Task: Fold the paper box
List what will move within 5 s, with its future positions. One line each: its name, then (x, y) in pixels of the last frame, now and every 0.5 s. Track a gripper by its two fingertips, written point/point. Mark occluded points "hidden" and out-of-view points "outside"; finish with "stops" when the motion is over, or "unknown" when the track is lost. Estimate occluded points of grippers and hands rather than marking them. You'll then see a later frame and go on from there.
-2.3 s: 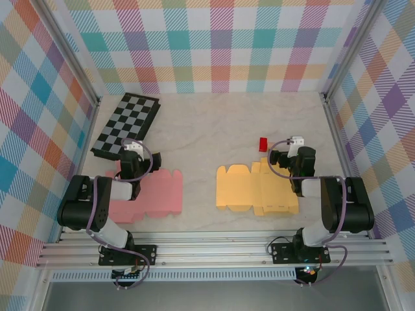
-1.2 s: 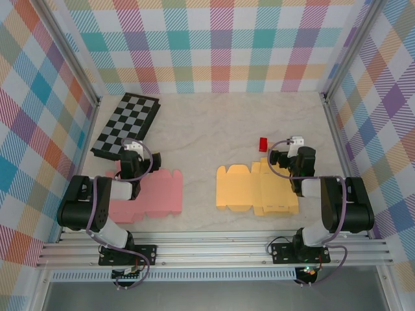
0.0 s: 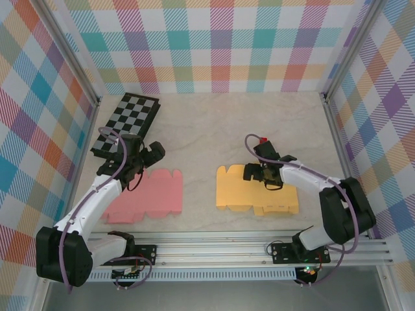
yellow paper box: (259, 187) (238, 191) (233, 192) (233, 192) (233, 192) (233, 176) (224, 158) (215, 147) (218, 146) (219, 150) (222, 149)
robot's left gripper: (140, 161)/(159, 150) (139, 165)/(159, 154) (148, 166)/(167, 155) (198, 154)/(216, 155) (223, 159)/(235, 164) (234, 166)/(234, 166) (193, 124)/(193, 124) (187, 128)/(187, 128) (191, 128)/(191, 128) (193, 131)/(193, 131) (180, 120)/(191, 127)
robot's right gripper: (249, 175)/(271, 179) (221, 188)/(239, 179) (211, 174)/(226, 159) (245, 145)/(268, 137) (255, 148)/(279, 144) (254, 151)/(278, 145) (237, 132)/(254, 120) (232, 125)/(236, 111) (235, 120)/(237, 109) (238, 126)/(238, 121) (244, 123)/(244, 122)

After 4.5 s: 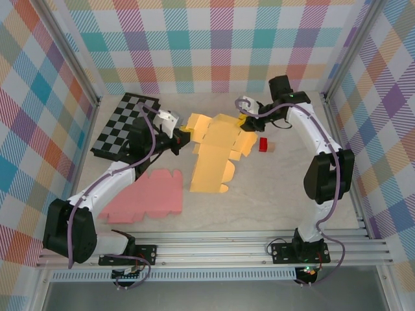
yellow paper box: (219, 150) (222, 149) (221, 154) (220, 154) (220, 160) (221, 165) (224, 161) (223, 164) (221, 165) (220, 164) (217, 162)
robot's left gripper: (193, 131)/(193, 131) (180, 120)/(191, 126) (194, 109)/(203, 123) (202, 122)/(209, 135) (211, 133)/(212, 137) (210, 133)/(213, 140) (176, 142)/(189, 149) (177, 156)/(189, 159) (189, 157)/(198, 163) (197, 159)/(203, 163) (200, 159)/(204, 162)
robot's right gripper: (238, 126)/(238, 121) (244, 123)/(244, 122) (238, 127)/(238, 126) (238, 128)/(238, 127) (234, 133)/(234, 133) (235, 138)/(234, 137) (242, 133)/(242, 132) (241, 137)/(241, 136) stops

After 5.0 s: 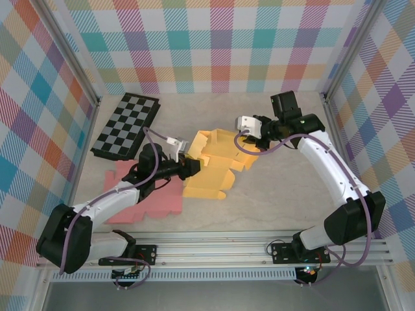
yellow paper box: (217, 162) (229, 169) (231, 170) (230, 163) (229, 157) (230, 158) (233, 163) (233, 163) (233, 163) stops
robot's left gripper: (200, 160)/(204, 162) (182, 148)/(195, 157) (182, 151)/(195, 158) (171, 144)/(186, 149) (171, 137)/(184, 141) (184, 141)/(193, 145) (188, 143)/(196, 147) (195, 150)/(201, 155) (200, 150)/(205, 155) (204, 151)/(208, 156) (207, 153)/(212, 156)
robot's right gripper: (240, 137)/(240, 137) (243, 136)/(243, 135) (241, 138)/(241, 138) (240, 125)/(240, 125) (237, 131)/(237, 131) (238, 135)/(238, 135) (238, 139)/(238, 139) stops

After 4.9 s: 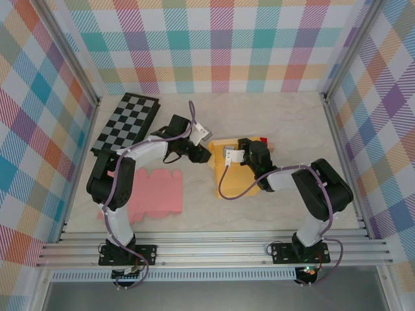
yellow paper box: (235, 165) (236, 167) (236, 168) (236, 169) (234, 170) (231, 171) (230, 173) stops
robot's left gripper: (207, 153)/(212, 157) (205, 149)/(211, 153) (209, 151)/(215, 155) (212, 156)/(219, 161) (209, 157)/(217, 161) (205, 159)/(213, 163) (206, 163)/(215, 168) (205, 161)/(215, 167) (204, 163)/(215, 169) (205, 160)/(216, 167) (189, 157)/(201, 164)
robot's right gripper: (239, 141)/(239, 140) (240, 140)/(240, 140) (239, 141)/(239, 141) (238, 143)/(239, 142) (238, 143)/(238, 143) (235, 145)/(235, 144) (234, 147)/(234, 147) stops

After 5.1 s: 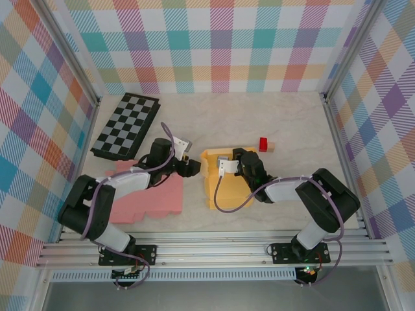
yellow paper box: (229, 176) (229, 177) (230, 177) (230, 177) (230, 178) (227, 179) (221, 181) (217, 182) stops
robot's left gripper: (189, 158)/(201, 164) (198, 159)/(208, 165) (206, 159)/(215, 164) (208, 157)/(217, 162) (208, 157)/(214, 160) (208, 158)/(211, 159) (202, 156)/(203, 157) (202, 158)/(203, 159) (205, 159)/(207, 160) (203, 162)/(207, 165) (203, 163)/(205, 163)
robot's right gripper: (234, 150)/(234, 150) (234, 150)/(234, 150) (233, 151)/(233, 150) (233, 151)/(234, 150) (234, 151)/(234, 151) (235, 153)/(235, 153) (237, 140)/(244, 132) (230, 151)/(238, 146) (229, 160)/(237, 155) stops

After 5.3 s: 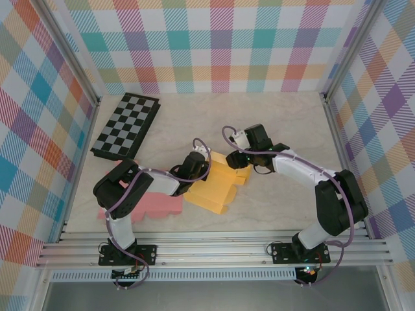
yellow paper box: (216, 181) (216, 181) (215, 180) (213, 177) (214, 175) stops
robot's left gripper: (203, 160)/(204, 161) (196, 163)/(204, 166) (197, 155)/(204, 158) (202, 153)/(203, 153) (202, 152)/(203, 152) (198, 152)/(199, 152) stops
robot's right gripper: (228, 160)/(236, 156) (228, 159)/(236, 155) (228, 159)/(236, 155) (228, 159)/(236, 155) (228, 158)/(236, 154) (231, 149)/(242, 148) (228, 147)/(239, 148) (223, 148)/(233, 151) (225, 150)/(235, 153) (221, 148)/(230, 152) (228, 152)/(238, 156)

